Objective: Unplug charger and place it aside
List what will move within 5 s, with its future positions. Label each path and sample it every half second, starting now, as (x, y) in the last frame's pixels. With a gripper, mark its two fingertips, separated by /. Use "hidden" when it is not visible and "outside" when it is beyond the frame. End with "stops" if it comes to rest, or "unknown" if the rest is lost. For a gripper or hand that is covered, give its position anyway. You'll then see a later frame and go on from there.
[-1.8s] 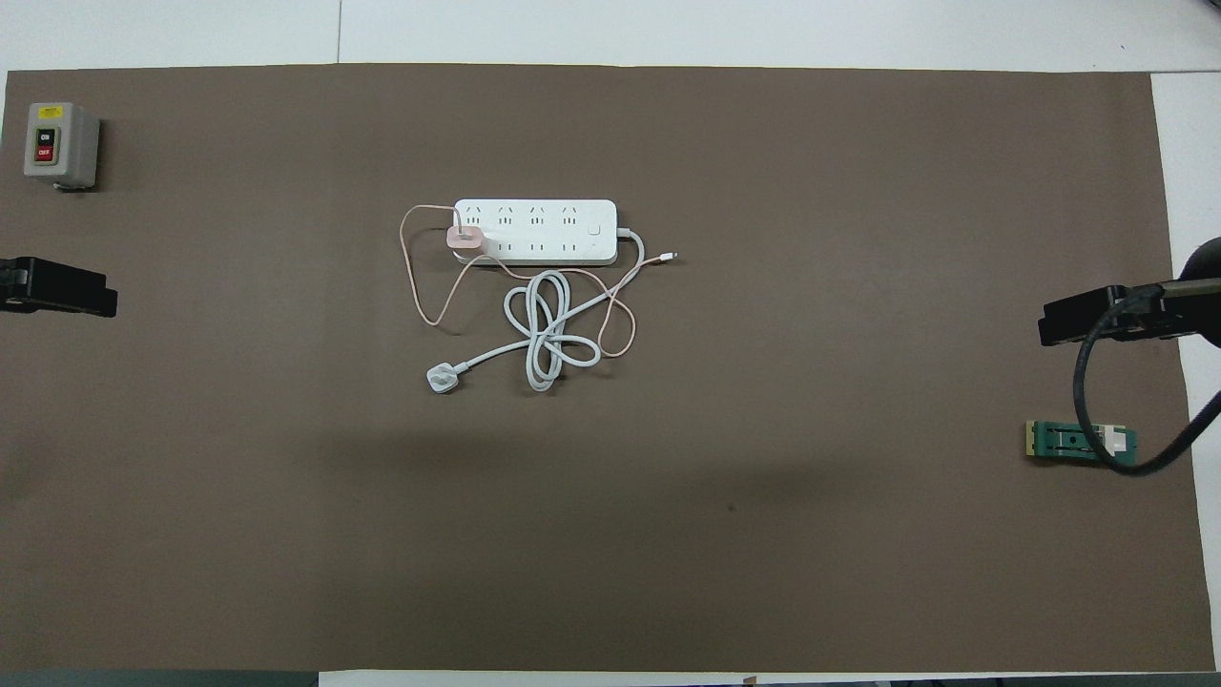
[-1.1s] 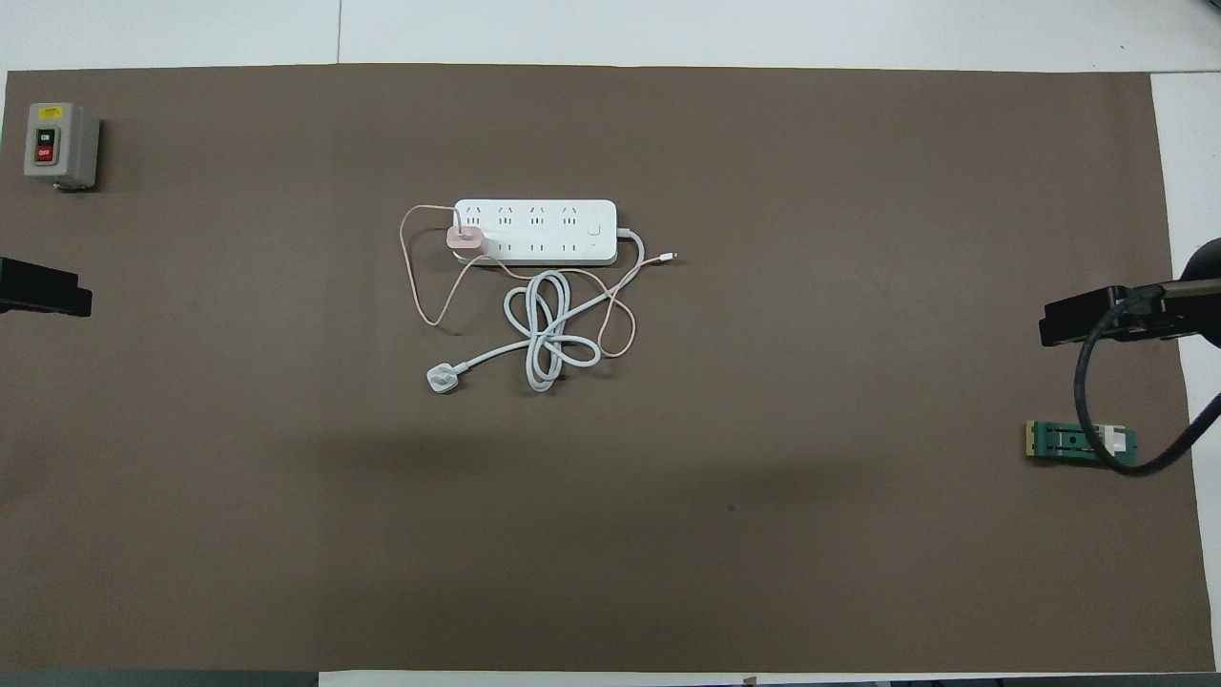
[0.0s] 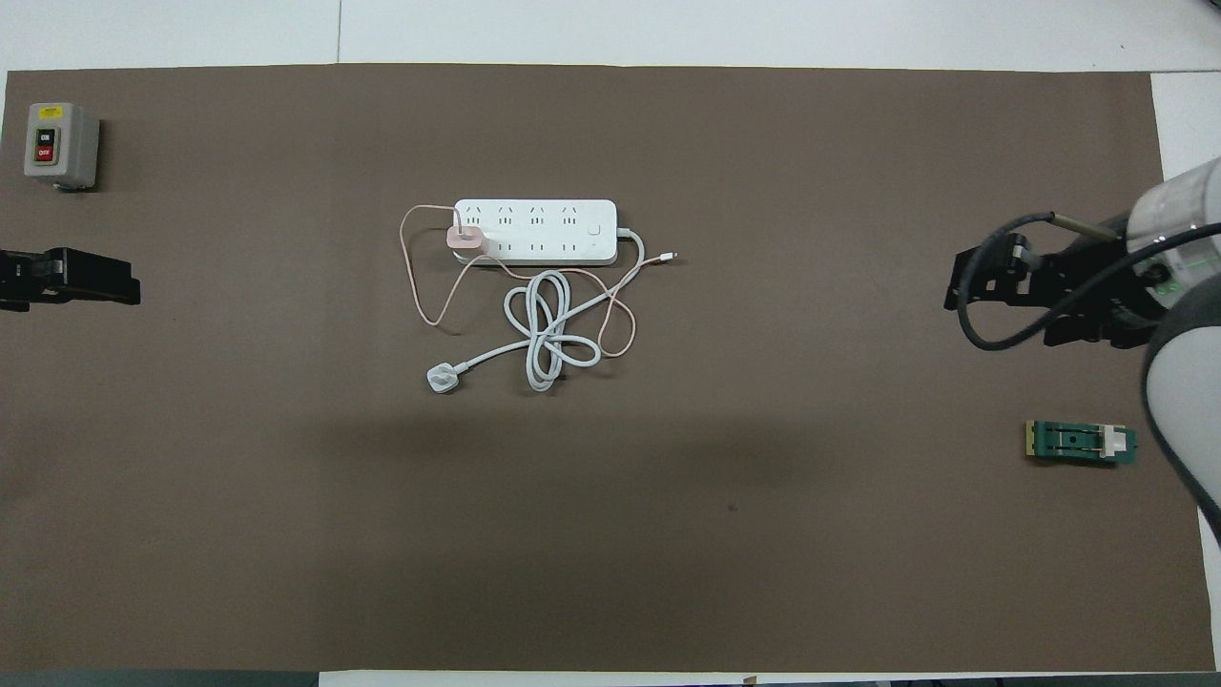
robot's left gripper: (127, 292)/(21, 300) (210, 269)/(124, 312) (244, 272)/(182, 346) (374, 217)/(355, 295) (463, 201)/(455, 270) (461, 197)/(456, 264) (466, 214)/(461, 280) (469, 223)/(465, 274) (469, 236)/(468, 256) stops
robot's right gripper: (1045, 333)/(952, 300) (814, 304)/(766, 235) (661, 264)/(647, 189) (635, 258)/(625, 192) (619, 241)/(612, 177) (585, 244)/(581, 182) (581, 246)/(577, 184) (584, 251)/(579, 190) (600, 247)/(593, 185) (599, 253)/(592, 192) (598, 259)/(589, 199)

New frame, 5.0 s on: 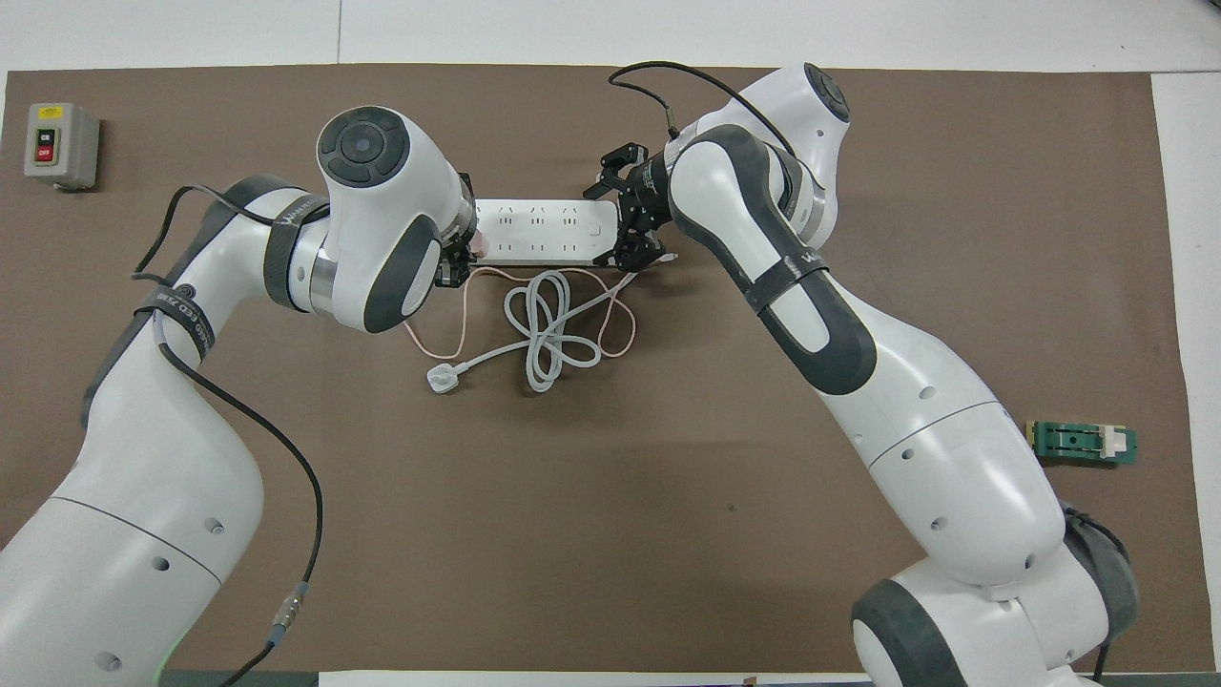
robot's right gripper: (598, 259)/(589, 199) (588, 251)/(577, 188) (588, 247)/(578, 185) (589, 251)/(579, 189) (593, 244)/(585, 181) (570, 253)/(560, 189) (565, 251)/(555, 188) (572, 254)/(561, 191) (585, 251)/(574, 189) stops

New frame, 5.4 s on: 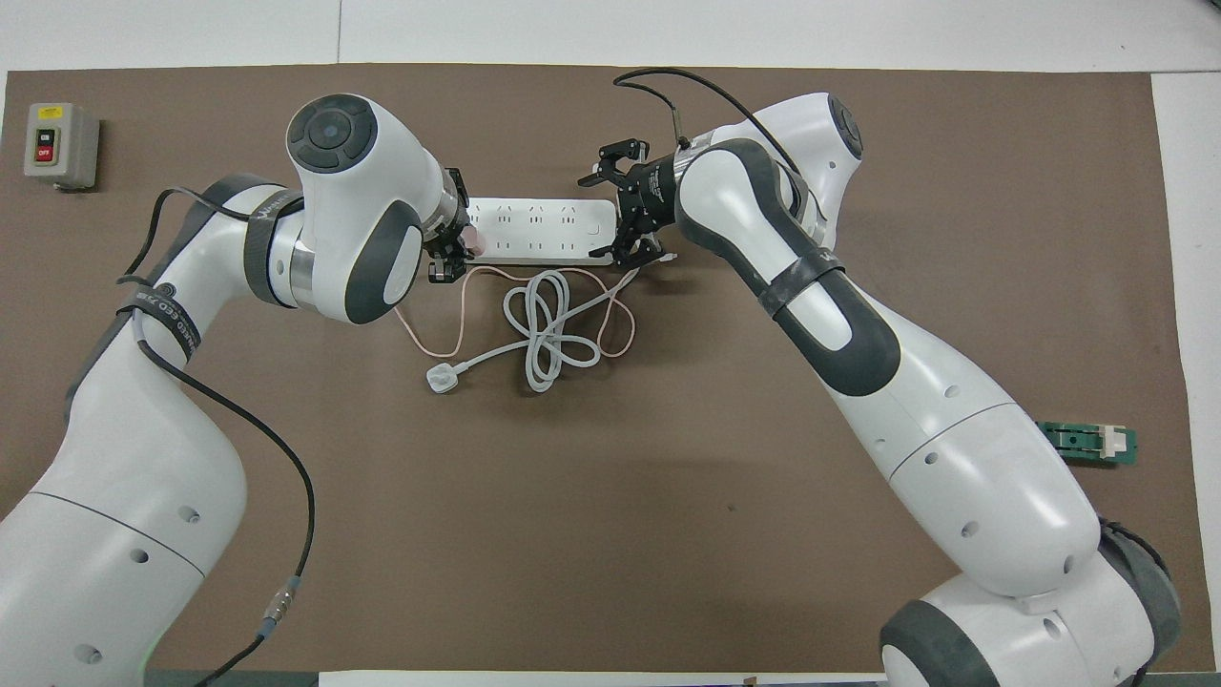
pink charger: (464, 237) (464, 237) (464, 237) (464, 237) (464, 237) (464, 237) (402, 221) (332, 203) (124, 210) (151, 235) (212, 239)
robot's left gripper: (465, 233)/(464, 253) (464, 232)/(464, 252) (464, 232)/(464, 252) (464, 232)/(464, 252) (464, 232)/(463, 252) (464, 232)/(463, 252) (464, 232)/(463, 252) (346, 202)/(344, 224) (147, 212)/(133, 234) (141, 230)/(91, 271) (113, 229)/(22, 265)
robot's right gripper: (593, 251)/(583, 186) (597, 257)/(586, 193) (598, 266)/(584, 203) (602, 263)/(587, 200) (607, 259)/(595, 196) (605, 261)/(596, 201) (605, 262)/(597, 202) (606, 262)/(599, 202) (607, 262)/(599, 202) (609, 259)/(604, 197) (641, 211)/(640, 139)

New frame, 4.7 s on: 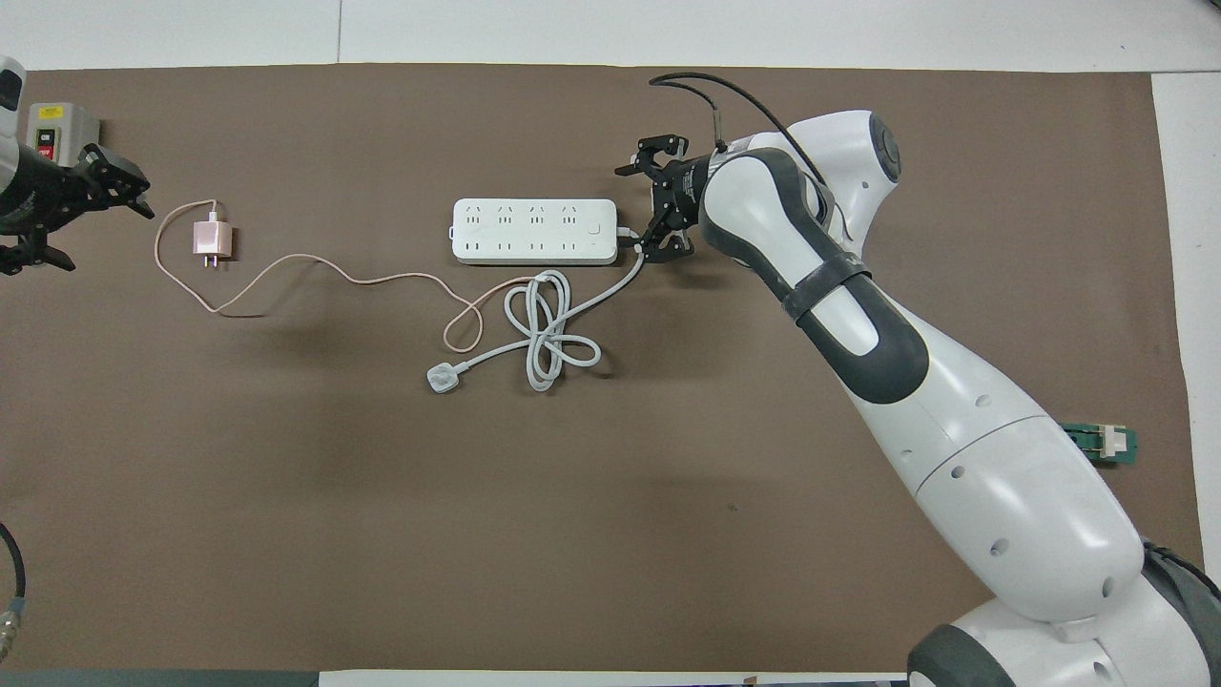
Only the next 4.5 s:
robot's left gripper: (141, 213)/(68, 263) (92, 261)/outside (50, 315)/outside (71, 324)/outside (101, 310)/outside (110, 308)/(3, 313) (99, 309)/outside stops
robot's right gripper: (622, 244)/(618, 178) (668, 204)/(664, 127) (800, 192)/(779, 106) (903, 211)/(842, 150) (1026, 221)/(937, 199) (1099, 285)/(1001, 285) (1089, 302)/(990, 304) stops

